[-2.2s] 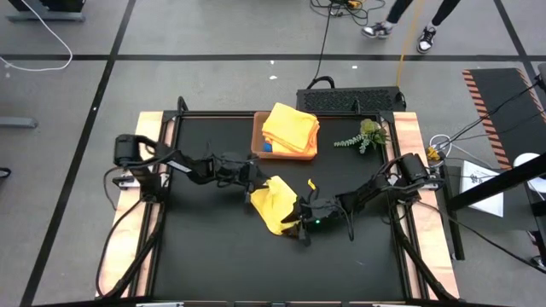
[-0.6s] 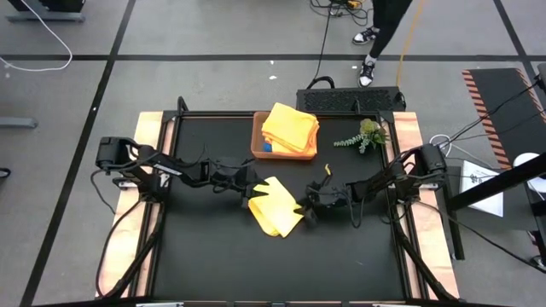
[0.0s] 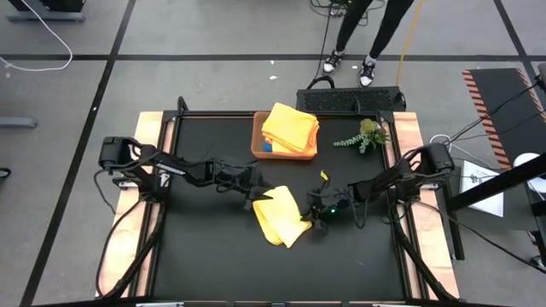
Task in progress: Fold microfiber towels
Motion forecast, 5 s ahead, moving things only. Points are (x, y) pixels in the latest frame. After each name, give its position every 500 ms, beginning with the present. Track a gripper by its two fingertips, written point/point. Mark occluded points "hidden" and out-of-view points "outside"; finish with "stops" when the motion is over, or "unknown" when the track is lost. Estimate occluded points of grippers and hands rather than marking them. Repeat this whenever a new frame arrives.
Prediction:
yellow microfiber towel: (281, 216) (282, 217) (279, 219) (278, 220) (279, 213) (283, 187) (288, 161) (291, 139) (289, 133) (287, 128) (285, 124)
left gripper: (273, 198)/(276, 188) (286, 204)/(290, 192) (288, 209)/(294, 197) (281, 207)/(286, 199) (279, 194)/(281, 192) (278, 168)/(280, 166) (276, 142)/(279, 140) (275, 122)/(278, 119) (272, 121)/(276, 116) (268, 121)/(274, 113) (260, 125)/(264, 118)
right gripper: (300, 220)/(302, 217) (299, 217)/(300, 214) (295, 217)/(297, 215) (297, 218)/(297, 216) (299, 208)/(300, 206) (301, 178)/(302, 176) (304, 148)/(304, 146) (306, 124)/(307, 121) (310, 123)/(311, 118) (314, 122)/(314, 115) (324, 126)/(326, 119)

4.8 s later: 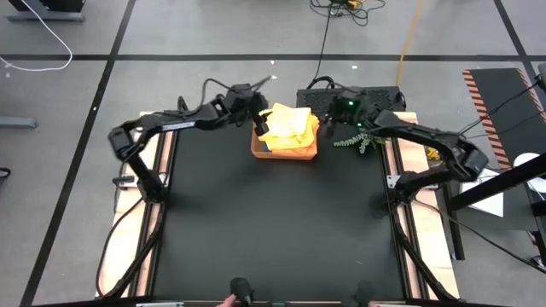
left gripper: (266, 120)/(273, 112) (250, 131)/(251, 127) (224, 151)/(225, 148) (222, 160)/(222, 158) (220, 168)/(220, 166) (222, 172)/(222, 170) stops
right gripper: (317, 122)/(317, 113) (336, 132)/(340, 127) (353, 153)/(355, 151) (347, 162)/(348, 159) (342, 169)/(343, 167) stops

